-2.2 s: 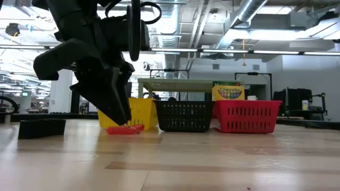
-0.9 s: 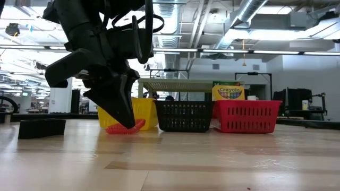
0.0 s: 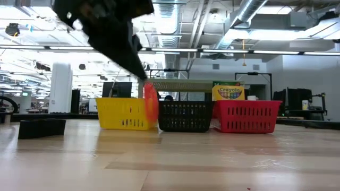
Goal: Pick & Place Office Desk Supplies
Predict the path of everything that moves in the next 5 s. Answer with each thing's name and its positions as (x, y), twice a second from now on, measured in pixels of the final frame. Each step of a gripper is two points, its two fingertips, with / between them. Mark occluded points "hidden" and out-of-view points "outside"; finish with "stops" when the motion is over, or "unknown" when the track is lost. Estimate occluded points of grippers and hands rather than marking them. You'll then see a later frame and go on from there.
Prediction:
red coil keychain: (150, 103) (151, 58) (139, 87) (127, 117) (124, 123) stops
robot's left gripper: (145, 80)/(145, 80) (150, 37)/(150, 37) (147, 61)/(147, 61) (137, 79)/(138, 76) (144, 45)/(148, 34) (132, 13)/(135, 0) (129, 12)/outside (131, 8)/outside (134, 5)/outside (144, 10)/outside (147, 5)/outside
robot's right gripper: outside outside outside outside outside (295, 32)/(308, 36) outside outside outside outside outside

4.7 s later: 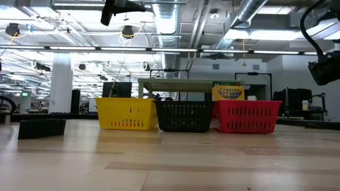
robot's left gripper: (147, 8)/outside (147, 4)/outside (149, 2)/outside outside outside outside outside outside outside outside outside
robot's right gripper: outside outside (325, 80)/(325, 81) outside outside outside outside outside outside outside outside

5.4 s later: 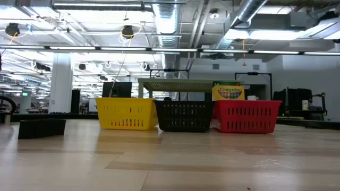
purple tape dispenser: hidden hidden hidden hidden hidden hidden hidden (139, 56) (140, 86) (135, 112) (134, 120)
robot's left gripper: outside outside outside outside outside outside outside (133, 41)/(133, 41) (138, 88)/(138, 87) (132, 99)/(141, 95) (139, 68)/(153, 58)
robot's right gripper: outside outside outside outside outside outside outside outside/(243, 4) outside/(244, 8) outside/(246, 8) (260, 18)/(267, 30)

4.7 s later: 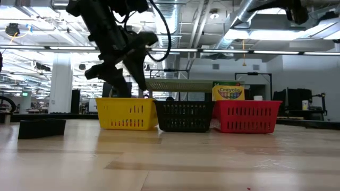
robot's left gripper: (132, 97)/(145, 92) (144, 42)/(155, 28) (152, 4)/outside (155, 2)/outside (156, 1)/outside outside outside outside outside outside outside
robot's right gripper: outside/(249, 10) (284, 51)/(295, 59) (302, 75)/(316, 75) (285, 83)/(298, 84) (301, 109)/(314, 109) (303, 120)/(312, 121) (309, 128)/(317, 128) (303, 118)/(304, 118) (290, 112)/(299, 113) (298, 115)/(320, 116) (304, 126)/(326, 125)

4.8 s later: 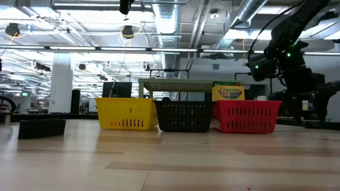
black binder clip: (314, 125) (314, 125) (312, 124) (313, 116) hidden hidden hidden hidden hidden hidden hidden
robot's right gripper: (301, 122)/(322, 122) (306, 128)/(329, 127) (308, 128)/(315, 128) (316, 115)/(316, 115) (271, 80)/(271, 80) (234, 8)/(234, 8) outside outside outside outside outside

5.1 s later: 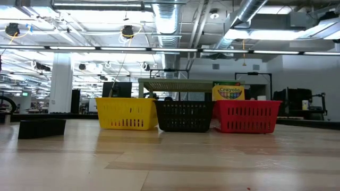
black binder clip: hidden hidden hidden hidden hidden hidden hidden (142, 57) (173, 72) (178, 90) (179, 113)
robot's left gripper: outside outside outside outside outside outside (142, 26)/(142, 26) (154, 39)/(155, 39) (188, 64)/(189, 64) (185, 90)/(185, 90) (182, 98)/(187, 94)
robot's right gripper: outside outside outside outside outside outside outside outside/(229, 11) outside/(243, 13) outside/(253, 13) outside/(253, 13)

